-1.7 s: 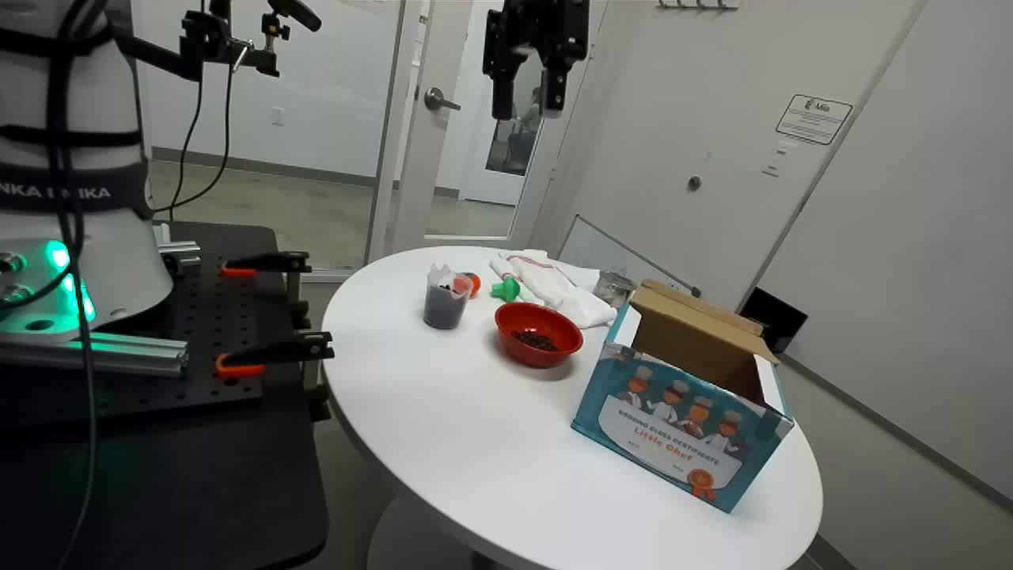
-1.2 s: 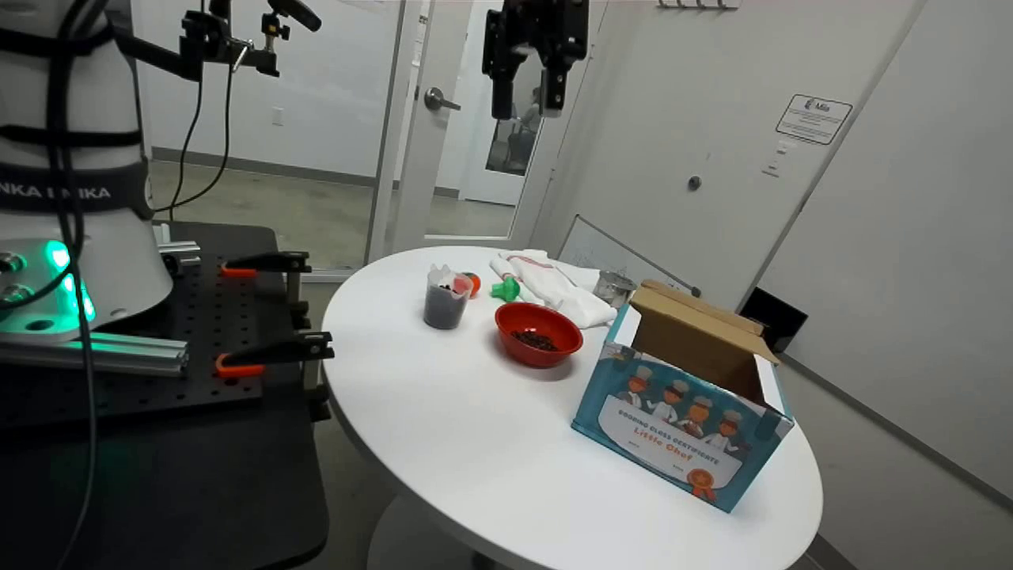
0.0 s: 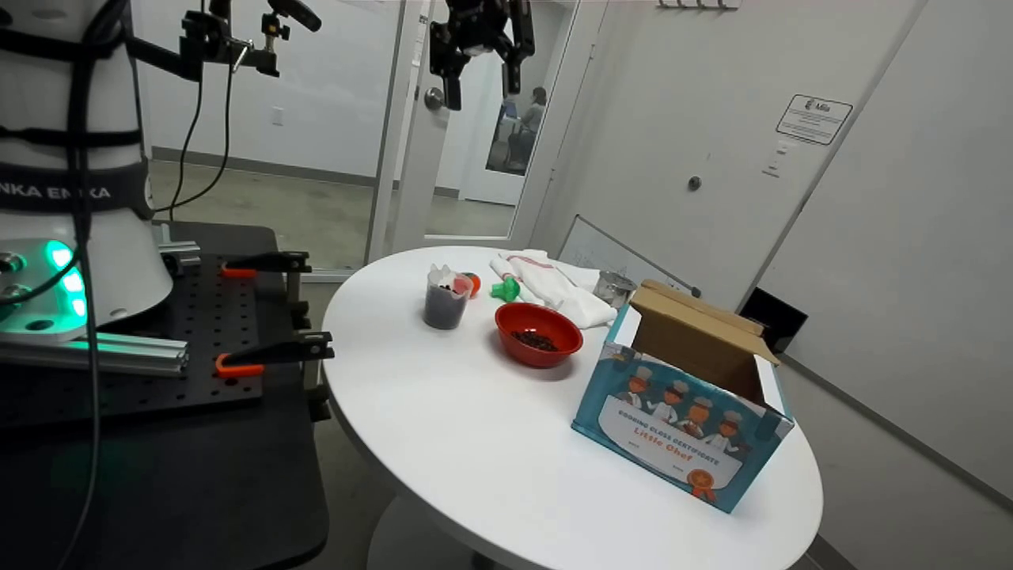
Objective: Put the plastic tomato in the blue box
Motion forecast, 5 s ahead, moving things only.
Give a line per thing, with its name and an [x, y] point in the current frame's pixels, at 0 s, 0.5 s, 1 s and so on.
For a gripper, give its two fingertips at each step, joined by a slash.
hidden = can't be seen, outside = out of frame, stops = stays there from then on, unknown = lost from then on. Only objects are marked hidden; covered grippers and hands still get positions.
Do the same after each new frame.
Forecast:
gripper: [511, 103]/[459, 113] [506, 105]/[454, 115] [481, 121]/[433, 120] [494, 150]/[451, 143] [499, 165]/[460, 158] [496, 169]/[457, 161] [499, 183]/[461, 174] [501, 224]/[466, 210] [493, 242]/[461, 225] [494, 242]/[462, 224] [486, 244]/[454, 227]

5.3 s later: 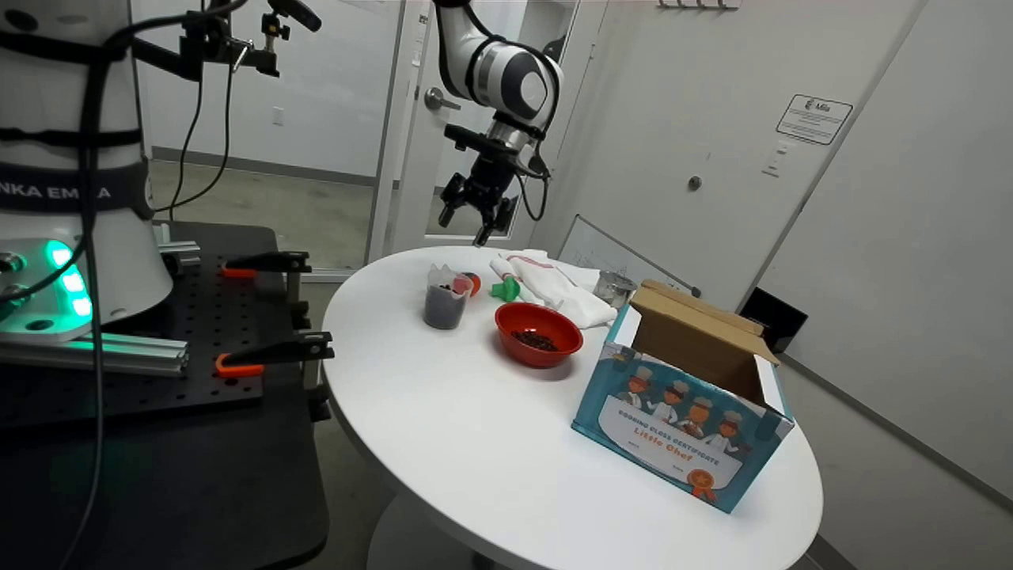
gripper: [475, 247]/[443, 228] [481, 263]/[451, 245] [492, 270]/[463, 253] [497, 280]/[468, 263] [489, 293]/[461, 275] [485, 293]/[457, 276] [485, 292]/[456, 275] [481, 288]/[464, 278] [479, 280]/[473, 277] [484, 284]/[465, 273] [490, 285]/[461, 268]

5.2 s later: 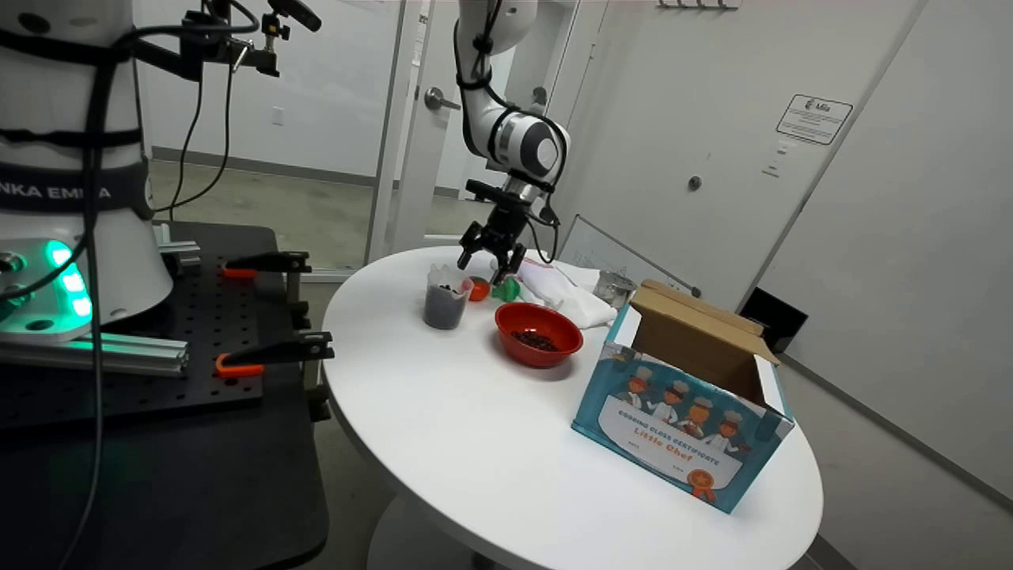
red plastic tomato: [476, 290] [475, 288] [476, 290] [476, 291] [476, 287] [487, 256] [517, 222] [552, 196] [579, 205] [554, 216] [565, 225]
gripper: [491, 287]/[462, 270] [493, 294]/[464, 277] [494, 298]/[465, 281] [483, 301]/[464, 290] [481, 298]/[462, 286] [495, 269]/[474, 259] [518, 222]/[494, 215] [565, 207]/[541, 201] [594, 218]/[573, 209] [551, 232]/[532, 224] [571, 237]/[552, 231]

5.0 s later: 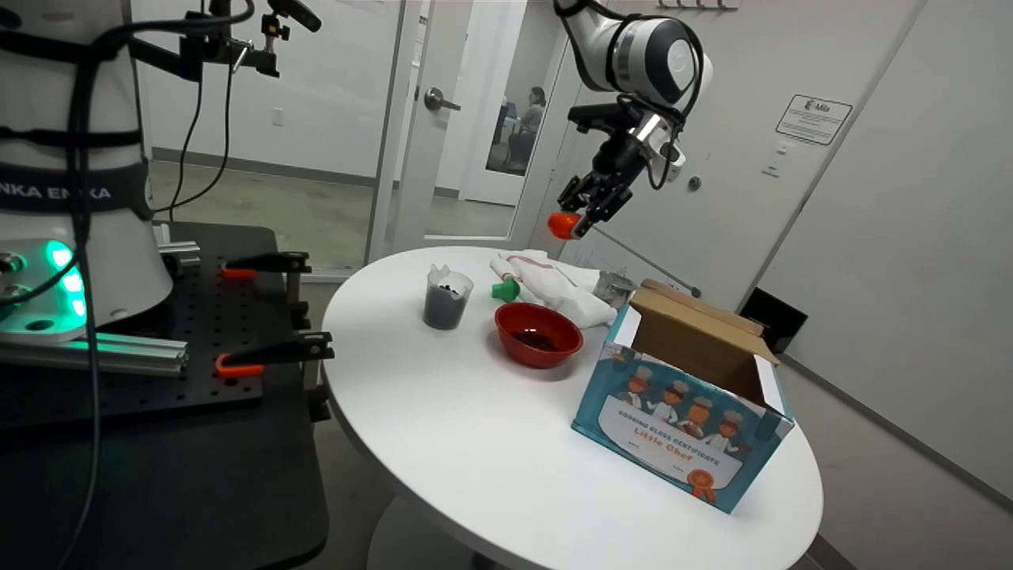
red plastic tomato: [565, 225] [616, 233] [641, 254] [651, 258] [641, 253] [630, 248] [637, 251] [658, 258] [660, 259] [653, 271] [645, 292]
gripper: [571, 237]/[552, 231] [619, 247]/[604, 237] [637, 271]/[633, 258] [641, 272]/[645, 260] [584, 249]/[588, 241] [587, 246]/[593, 241] [627, 265]/[637, 260] [641, 269]/[658, 268] [640, 267]/[658, 268] [628, 279]/[647, 280] [617, 306]/[643, 308]

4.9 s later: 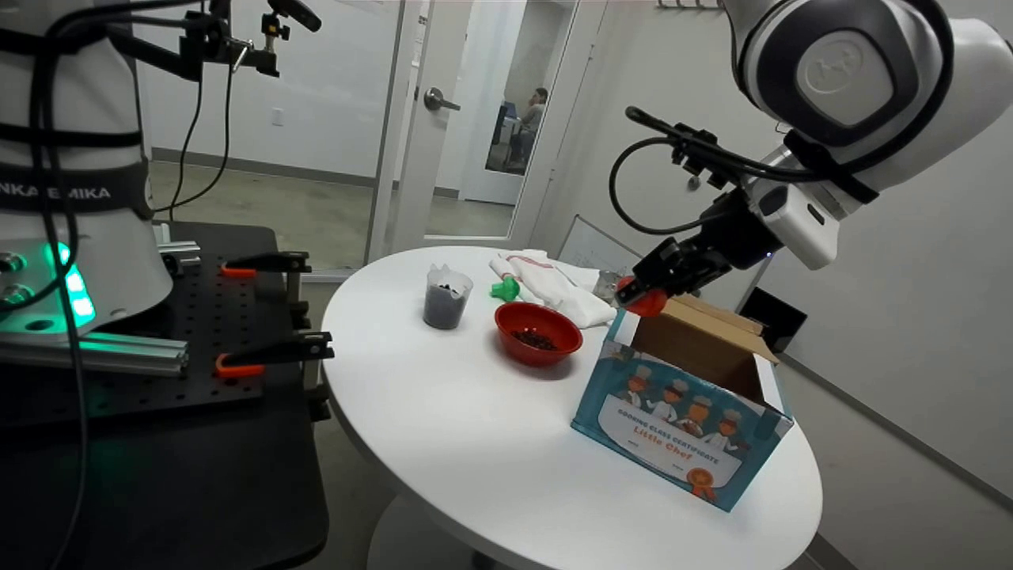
red plastic tomato: [641, 296] [657, 281] [670, 273] [692, 300] [688, 329] [665, 362] hidden hidden hidden hidden hidden
gripper: [618, 303]/[642, 305] [633, 290]/[659, 293] [648, 274]/[672, 279] [674, 303]/[699, 311] [666, 325]/[691, 336] [638, 358]/[662, 371] [632, 376]/[655, 391] [622, 376]/[656, 398] [632, 350]/[665, 371] [650, 315]/[680, 332] [666, 289]/[678, 300]

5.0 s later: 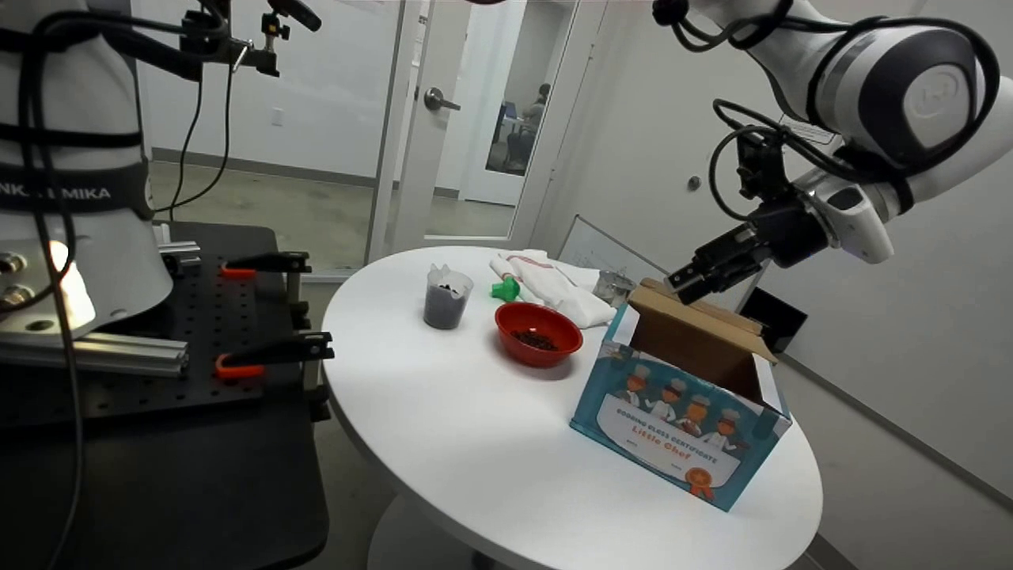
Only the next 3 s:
gripper: [666, 289]/[678, 300] [704, 286]/[689, 294] [709, 294]/[676, 294] [728, 307]/[683, 301] [755, 335]/[688, 311] [726, 332]/[657, 302] [690, 335]/[626, 302]

